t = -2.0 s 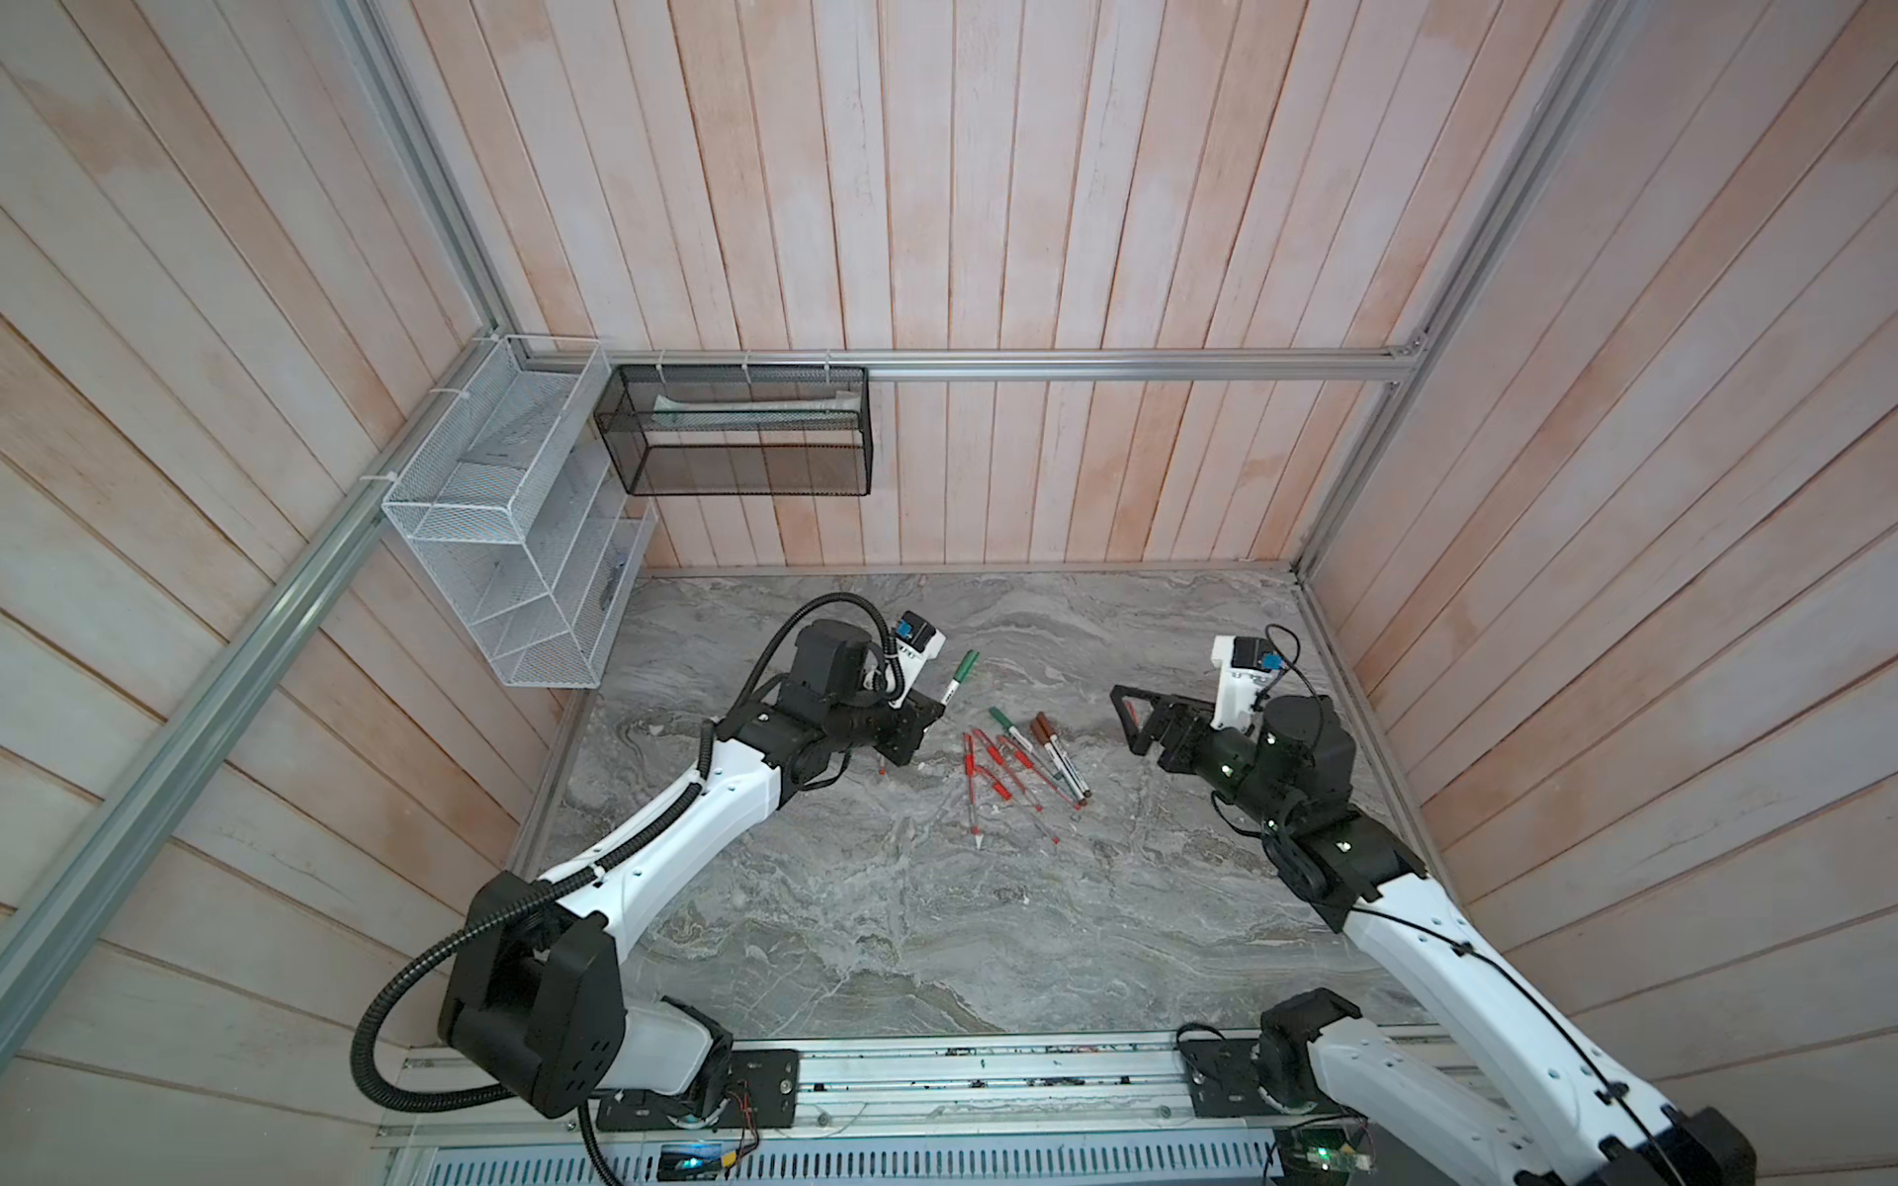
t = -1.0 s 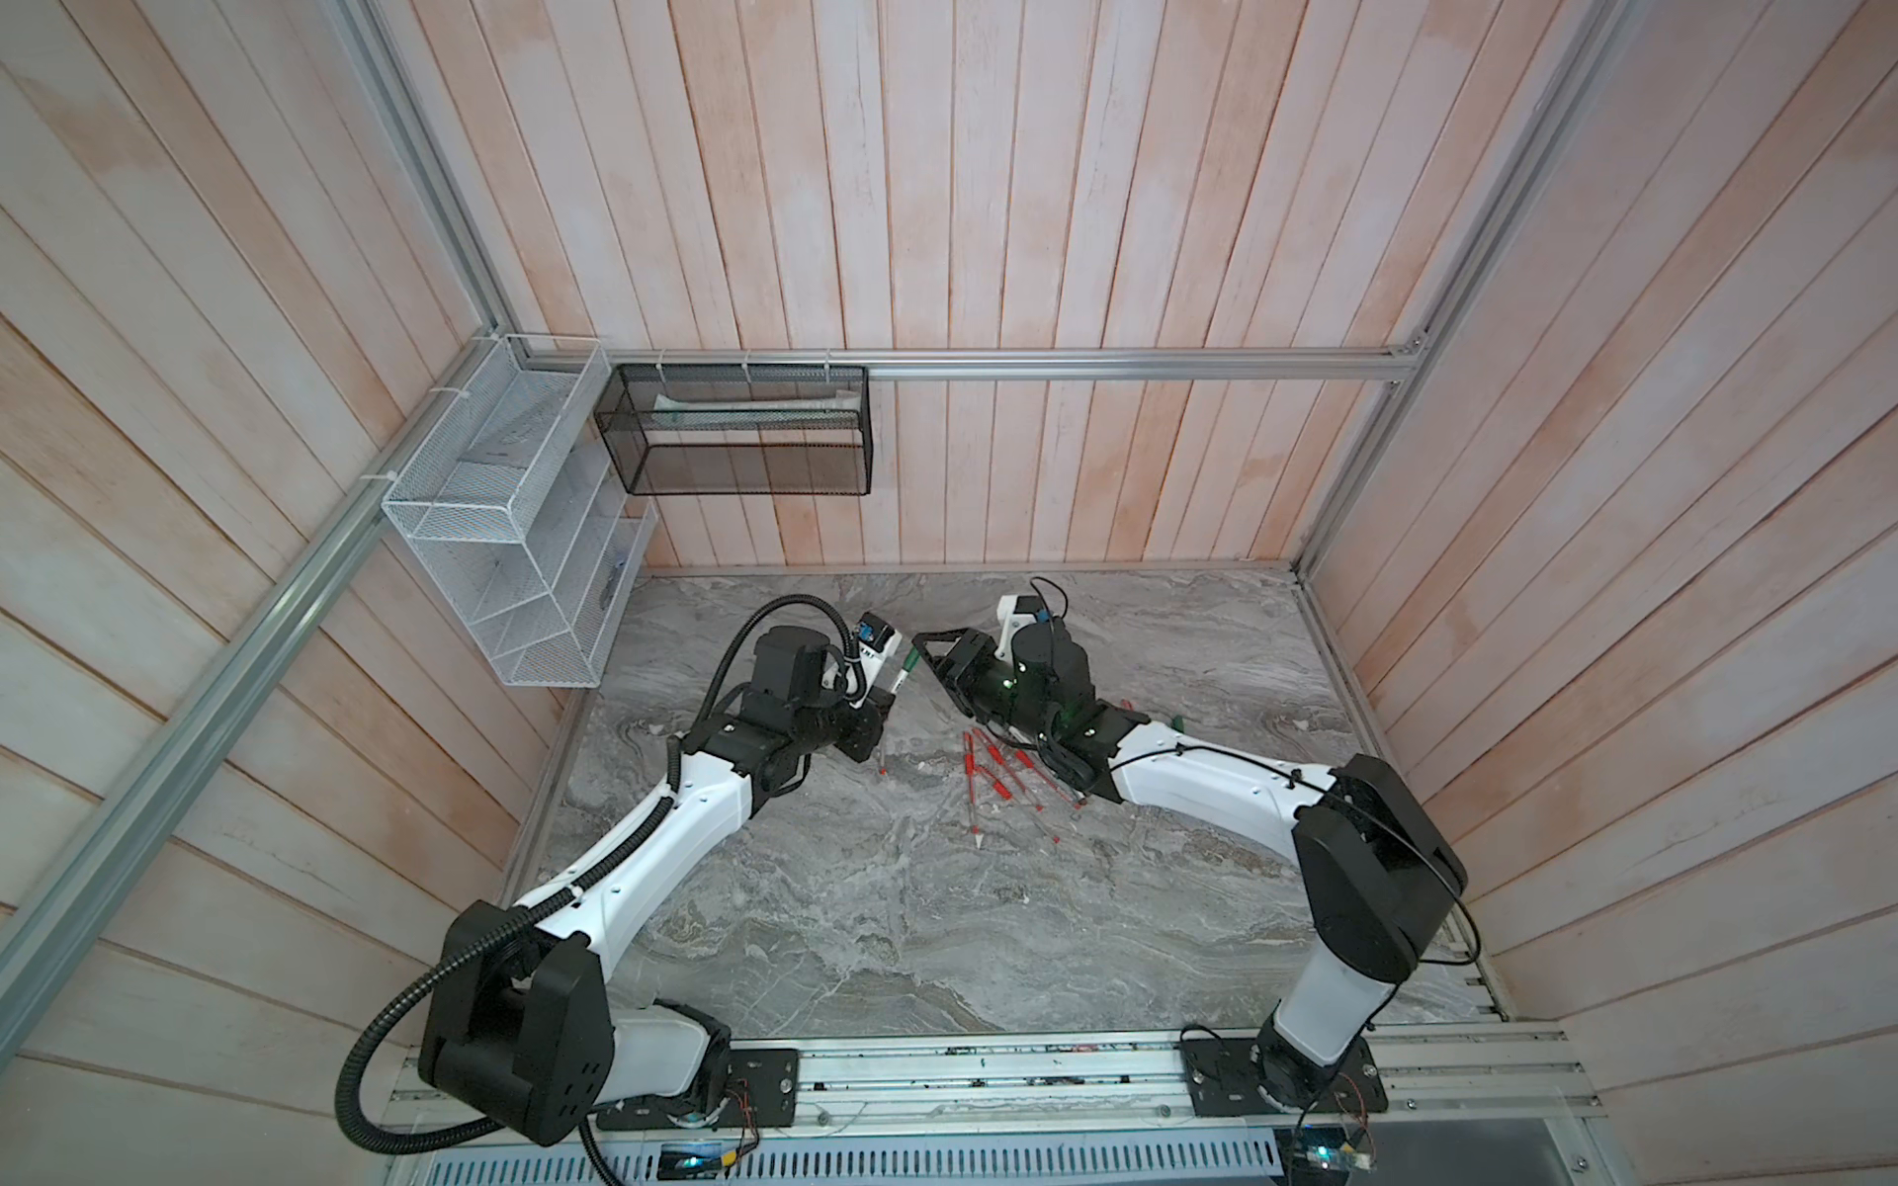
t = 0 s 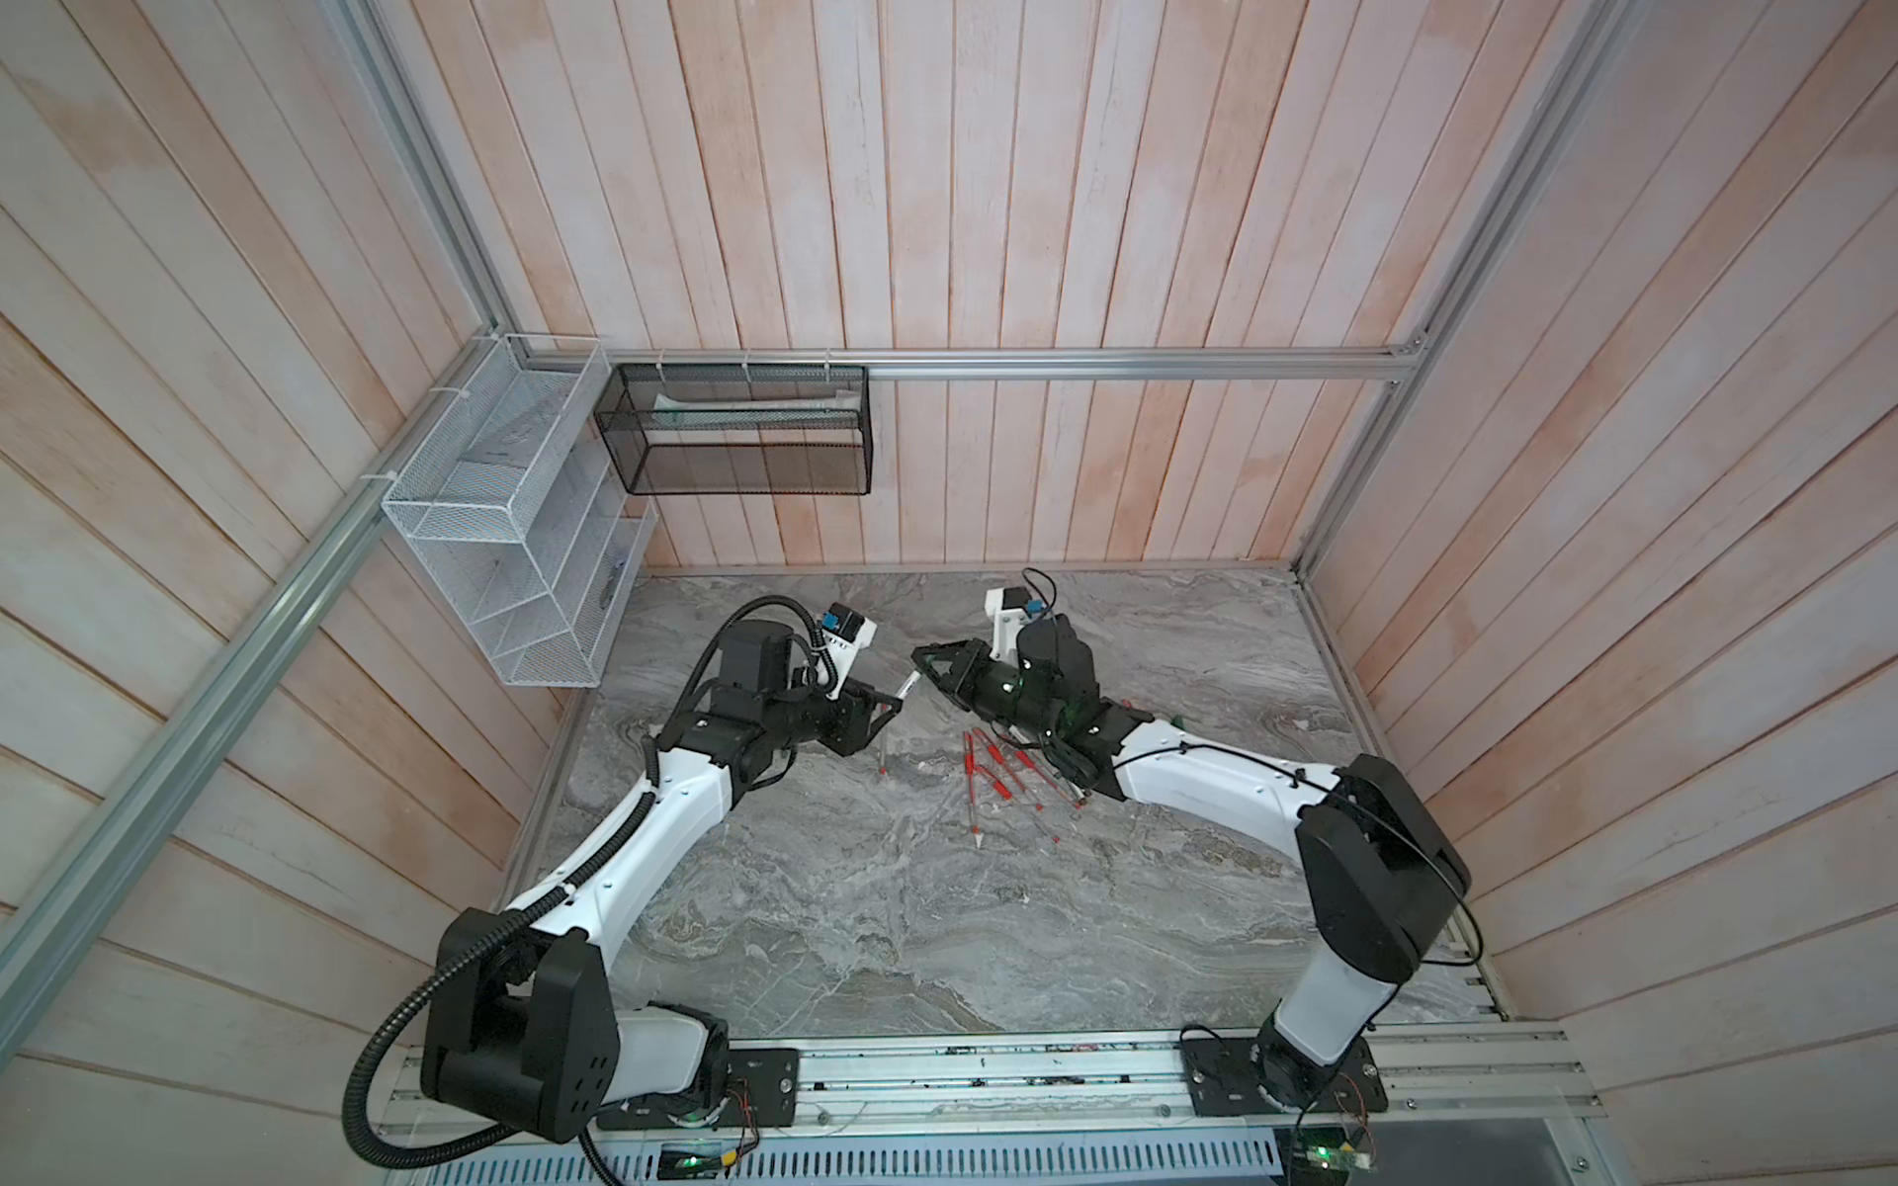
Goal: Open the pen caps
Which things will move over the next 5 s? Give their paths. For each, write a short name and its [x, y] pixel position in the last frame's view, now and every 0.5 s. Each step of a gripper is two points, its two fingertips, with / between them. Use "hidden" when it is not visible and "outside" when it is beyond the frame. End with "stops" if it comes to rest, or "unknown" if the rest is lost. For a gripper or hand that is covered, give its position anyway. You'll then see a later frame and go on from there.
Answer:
white marker body: [893, 706] [895, 708] [897, 710] [910, 715] [878, 706] [819, 694] hidden hidden hidden [816, 723] [816, 723]
green marker cap: [919, 661] [920, 660] [922, 659] [952, 635] [1088, 581] [1154, 649] [1168, 659] [1183, 668] [1191, 663] [1202, 652] hidden
robot's left gripper: [875, 692]/[900, 706] [891, 694]/[905, 702] [908, 705]/[909, 706] [916, 721]/[917, 723] [882, 715]/[885, 716] [819, 699]/[825, 698] [819, 713]/[825, 712] [814, 717]/[820, 717] [809, 723]/[818, 722] [800, 724]/[820, 723] [795, 682]/[828, 683]
robot's right gripper: [914, 654]/[918, 657] [924, 643]/[926, 644] [909, 651]/[911, 651] [947, 631]/[949, 632] [1083, 575]/[1085, 577] [1146, 644]/[1150, 646] [1174, 667]/[1178, 668] [1176, 666]/[1180, 667] [1179, 662]/[1183, 664] [1187, 654]/[1191, 656] [1196, 657]/[1201, 661]

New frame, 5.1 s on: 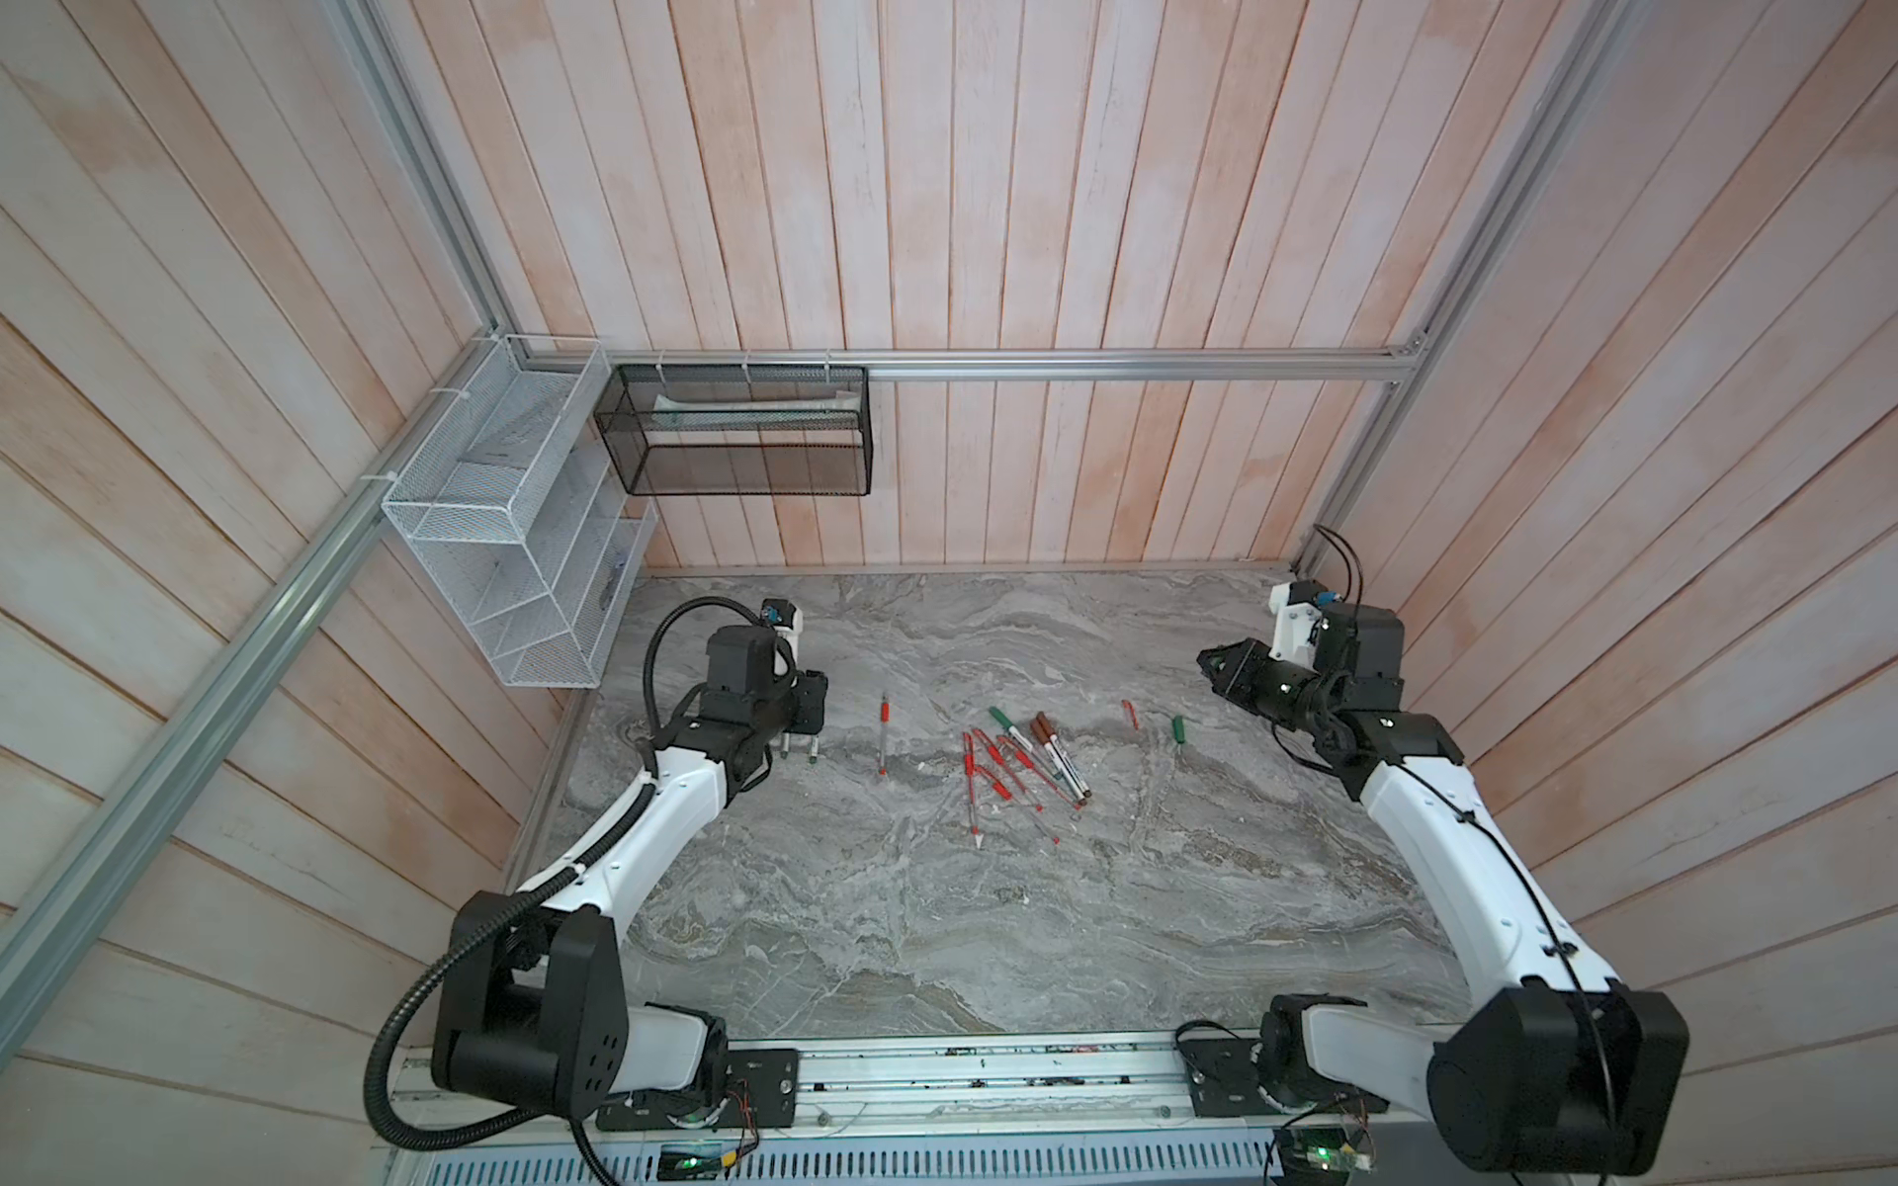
red pen body: [970, 795] [970, 795] [970, 795] [970, 795] [970, 795] [970, 795] [970, 795] [970, 795] [966, 788] [958, 772] [949, 756]
robot's left gripper: [790, 680]/[825, 683] [738, 683]/[791, 687] [713, 677]/[784, 678] [737, 664]/[802, 668] [837, 706]/[889, 709] [882, 768]/[935, 763] [945, 782]/[991, 789] [963, 780]/[985, 784] [962, 785]/[978, 788] [946, 775]/[951, 776] [940, 760]/[945, 760]
robot's right gripper: [1202, 656]/[1207, 659] [1219, 694]/[1225, 697] [1208, 722]/[1214, 724] [1199, 724]/[1207, 726] [1195, 718]/[1212, 723] [1235, 677]/[1257, 683] [1272, 709]/[1330, 719] [1246, 749]/[1332, 752] [1246, 747]/[1333, 749] [1246, 746]/[1333, 748] [1234, 739]/[1308, 738]

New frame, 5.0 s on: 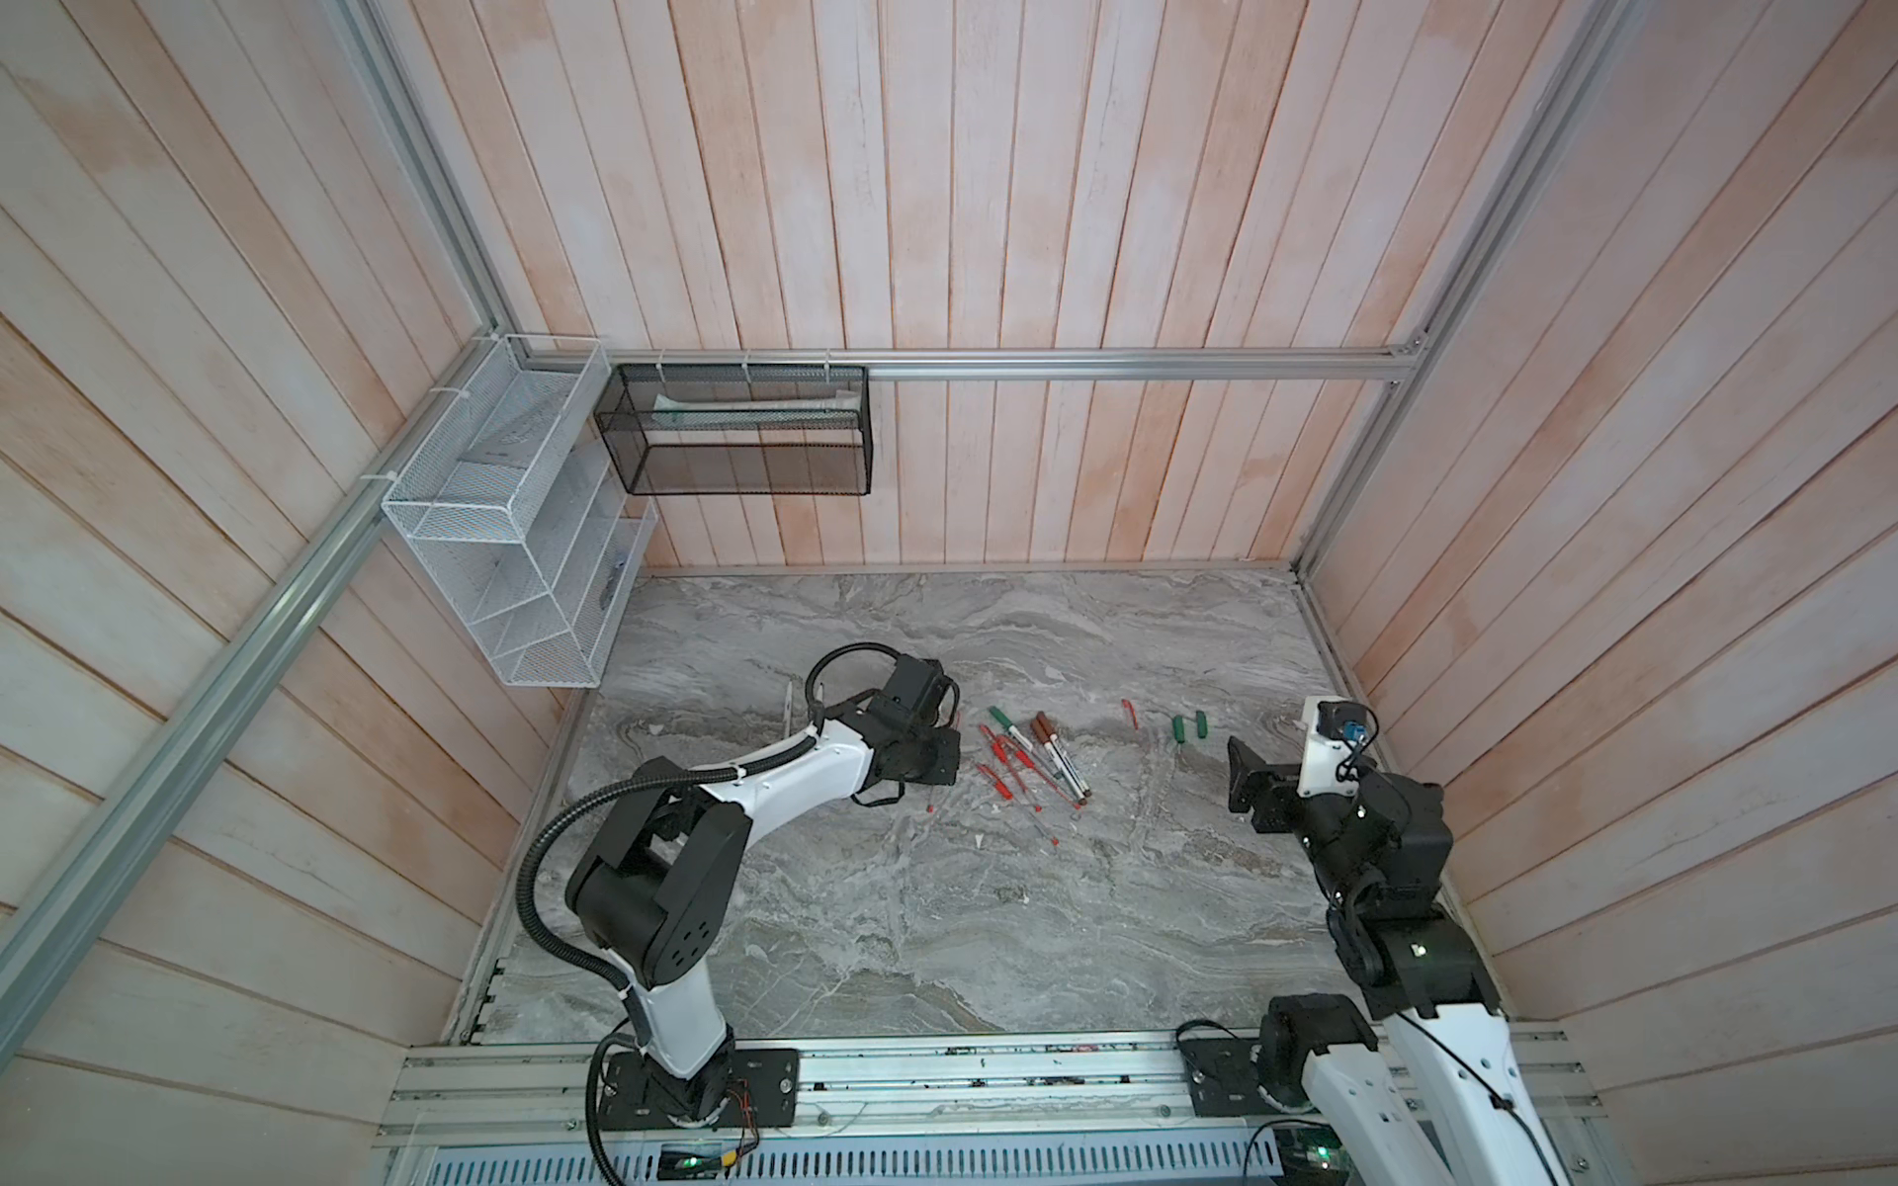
red pen body: [949, 756] [959, 723] [961, 720] [960, 722] [958, 726] [960, 752] [951, 759] [927, 737] [913, 742] stops
clear and red pen cap: [958, 712] [981, 674] [986, 668] [988, 669] [1002, 658] [1073, 614] [1128, 609] [1162, 662] [1171, 692] stops
robot's left gripper: [940, 760]/[945, 760] [967, 717]/[971, 718] [965, 711]/[969, 712] [967, 711]/[970, 712] [963, 708]/[976, 713] [985, 710]/[989, 712] [972, 751]/[976, 753] [928, 718]/[933, 718] [915, 736]/[919, 736] stops
robot's right gripper: [1234, 739]/[1309, 738] [1117, 682]/[1155, 694] [1007, 654]/[1024, 672] [978, 651]/[982, 657] [981, 653]/[983, 656] [1006, 645]/[1008, 648] [1127, 589]/[1128, 592] [1174, 639]/[1175, 641] [1177, 681]/[1179, 683] stops

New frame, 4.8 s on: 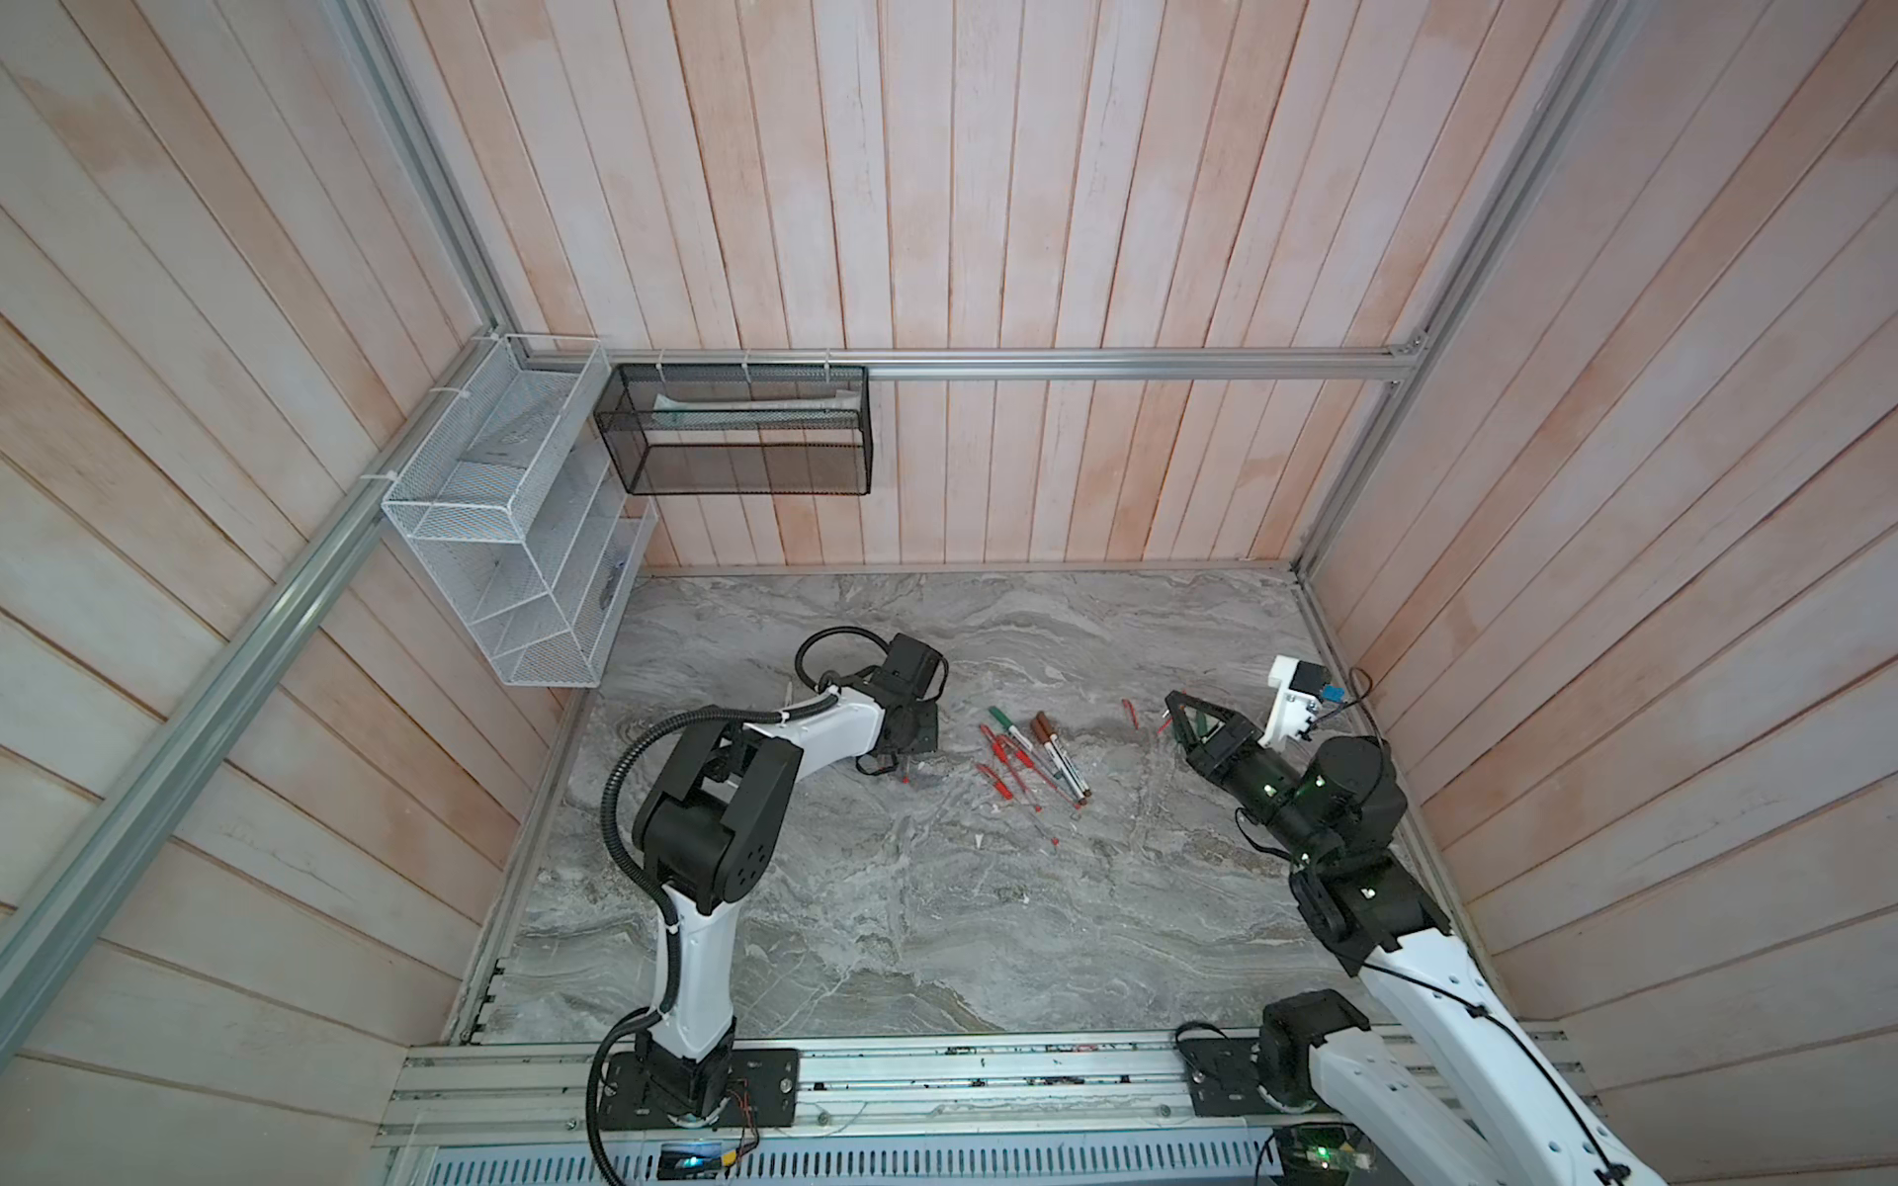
clear and red pen cap: [1171, 706] [1168, 677] [1149, 668] [1121, 683] [1111, 699] [1107, 710] hidden hidden hidden hidden hidden
robot's left gripper: [902, 734]/[916, 734] [905, 724]/[921, 724] [869, 694]/[912, 699] [781, 675]/[831, 678] [757, 668]/[809, 670] [754, 669]/[809, 671] [749, 670]/[804, 671] stops
robot's right gripper: [1173, 695]/[1175, 697] [1177, 674]/[1181, 676] [1152, 647]/[1157, 649] [1108, 671]/[1112, 672] [1099, 691]/[1103, 692] [1100, 705]/[1112, 706] [1105, 685]/[1123, 685] [1027, 721]/[1045, 716] [995, 779]/[1012, 773] [1008, 806]/[1024, 799] [1015, 816]/[1024, 811]

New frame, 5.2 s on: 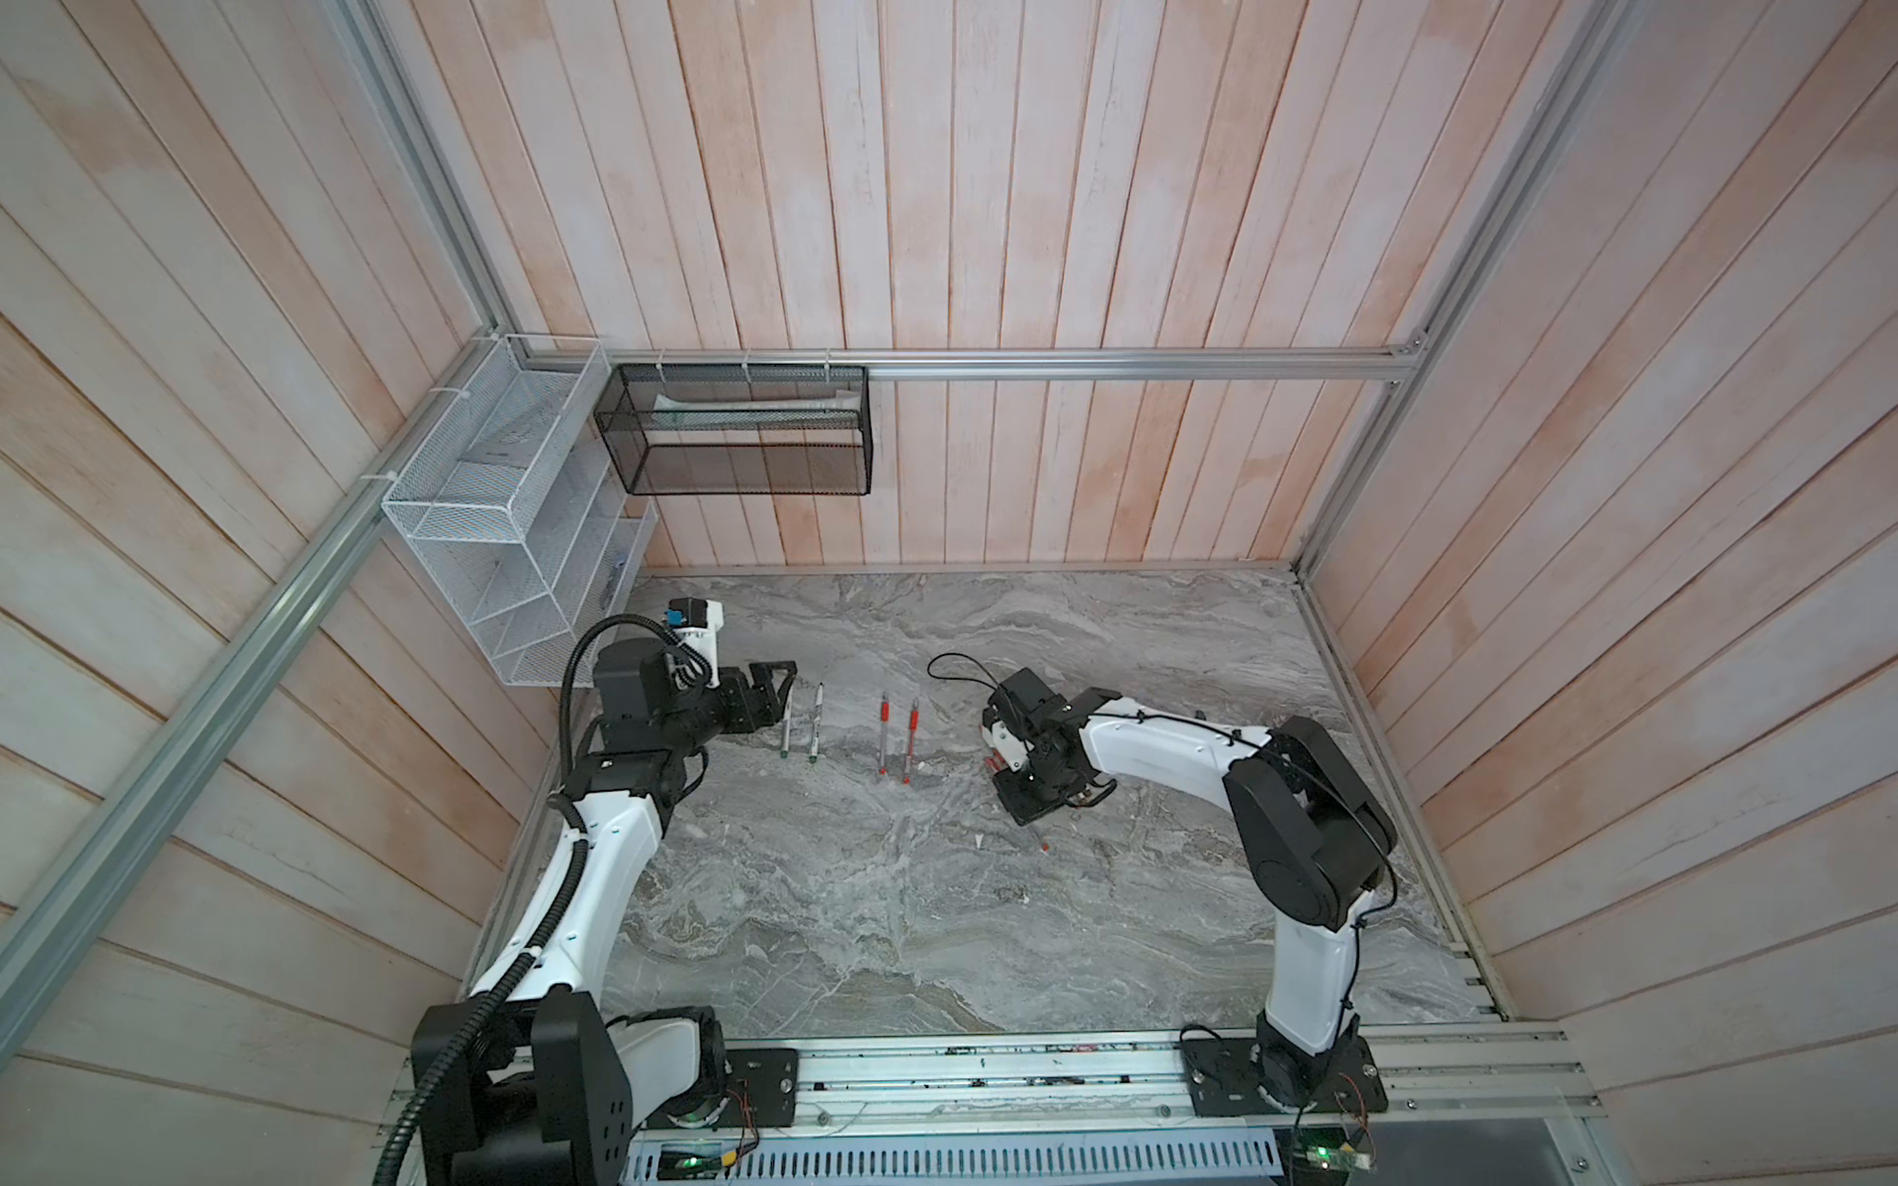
red pen body: [1017, 804] [1002, 786] [970, 720] [925, 700] [904, 706] [903, 716] [905, 729] [895, 729] [891, 729] [894, 728] [910, 756]
clear and red pen cap: [991, 768] [979, 744] [961, 670] [928, 643] [907, 652] [917, 664] [934, 679] [923, 681] [917, 682] [929, 675] [1074, 578]
robot's left gripper: [741, 671]/[793, 668] [760, 669]/[807, 667] [822, 668]/[854, 675] [894, 693]/[912, 698] [914, 688]/[922, 691] [918, 691]/[920, 692] [927, 706]/[931, 709] [912, 703]/[916, 706] [914, 705]/[918, 708] [918, 711]/[922, 714] [928, 750]/[932, 754]
robot's right gripper: [1015, 813]/[1020, 810] [999, 794]/[1003, 792] [965, 726]/[968, 725] [923, 700]/[925, 699] [902, 715]/[904, 714] [904, 720]/[910, 719] [940, 657]/[950, 662] [919, 668]/[930, 678] [908, 673]/[916, 681] [922, 676]/[925, 679] [1073, 571]/[1075, 575]

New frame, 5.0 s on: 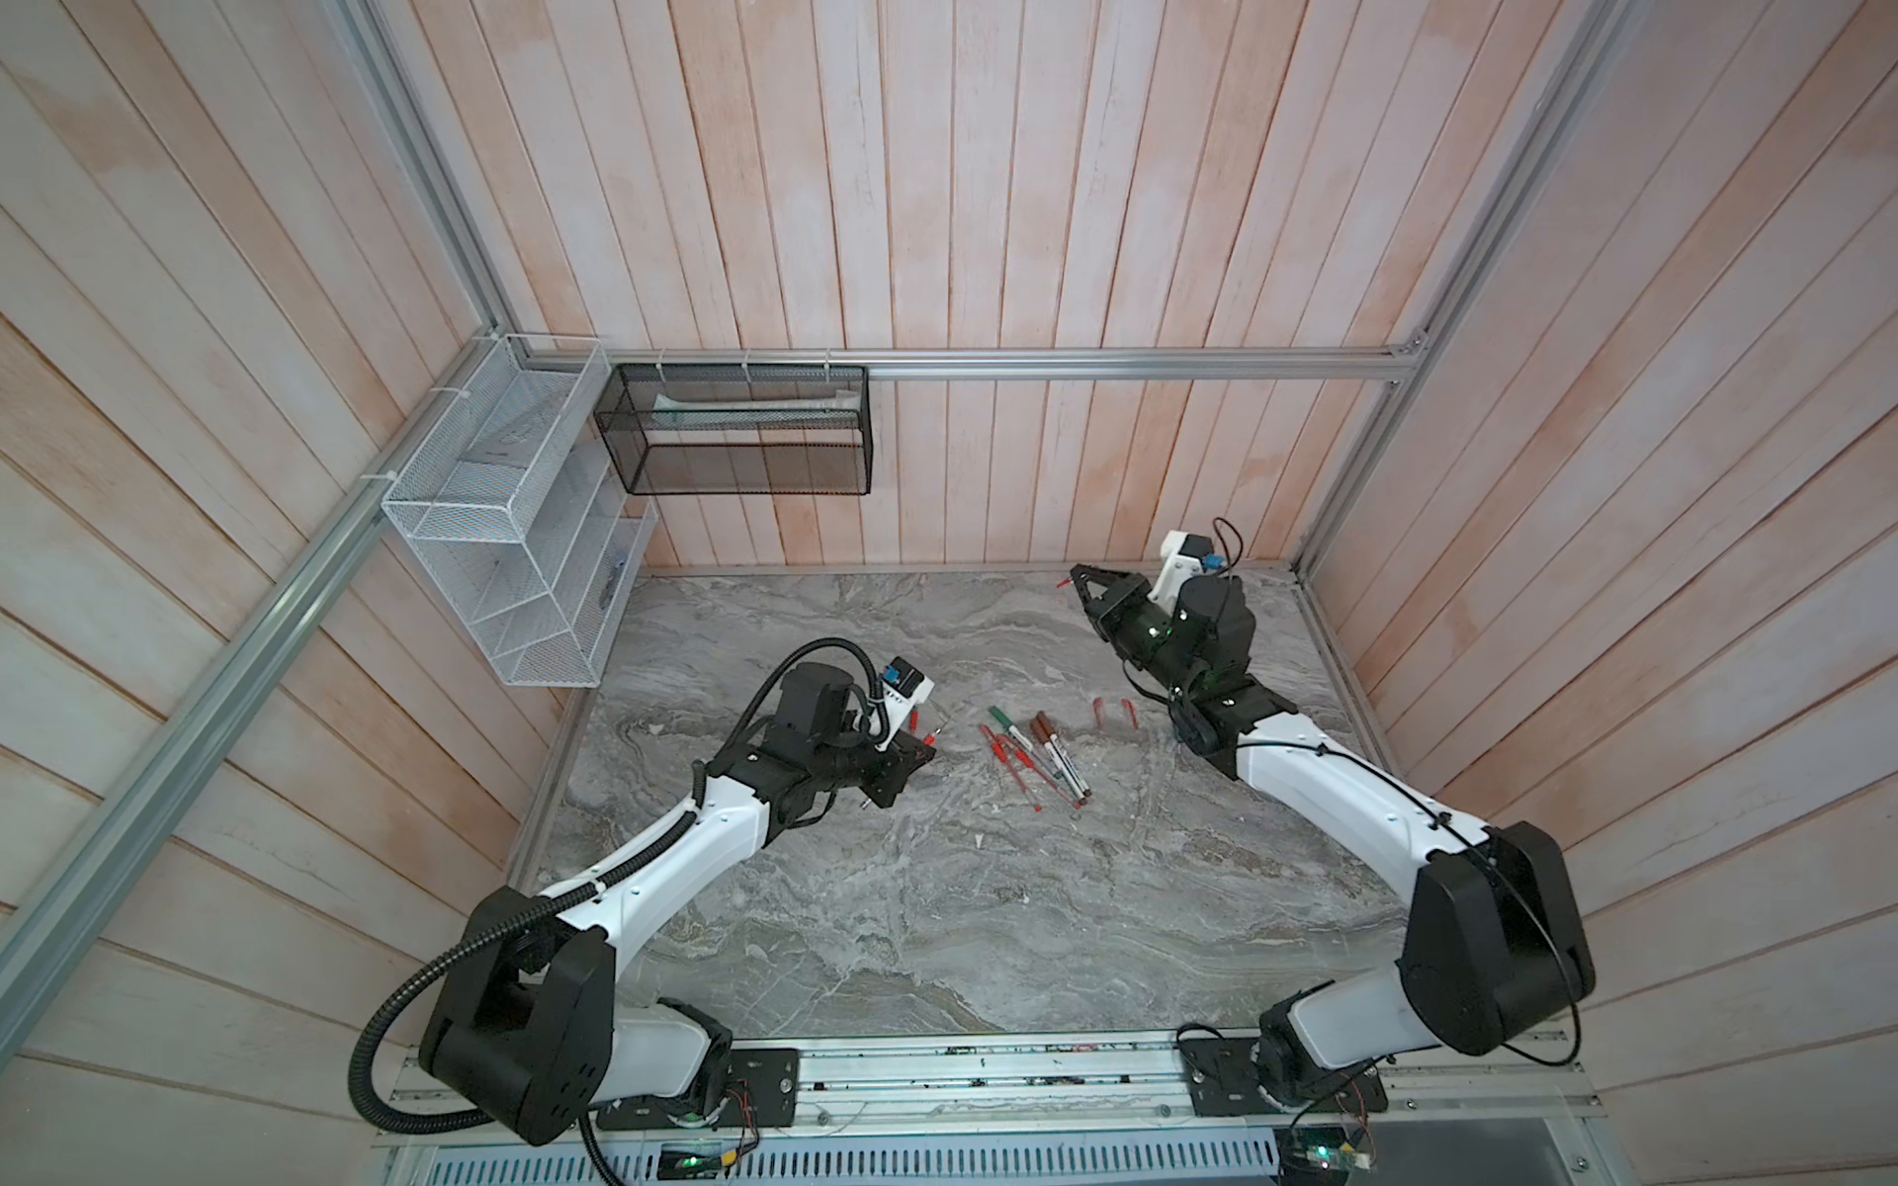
red pen body: [910, 756] [845, 718] [851, 726] [859, 735] stops
clear and red pen cap: [1074, 578] [1136, 611] [1183, 700] [1203, 706] [1209, 703] hidden [1168, 715] [1149, 709] [1124, 706] stops
robot's left gripper: [928, 750]/[932, 754] [861, 696]/[866, 697] [864, 711]/[869, 710] [865, 717]/[869, 716] [864, 722]/[875, 720] [862, 720]/[875, 717] [840, 697]/[878, 698] [775, 670]/[835, 677] [758, 673]/[820, 679] stops
robot's right gripper: [1073, 571]/[1075, 575] [1140, 599]/[1143, 603] [1190, 685]/[1195, 687] [1214, 694]/[1219, 697] [1216, 695]/[1222, 697] [1207, 691]/[1212, 693] [1176, 704]/[1182, 706] [1155, 683]/[1161, 684] [1111, 693]/[1116, 693] [1110, 703]/[1116, 704] [1109, 688]/[1127, 689]

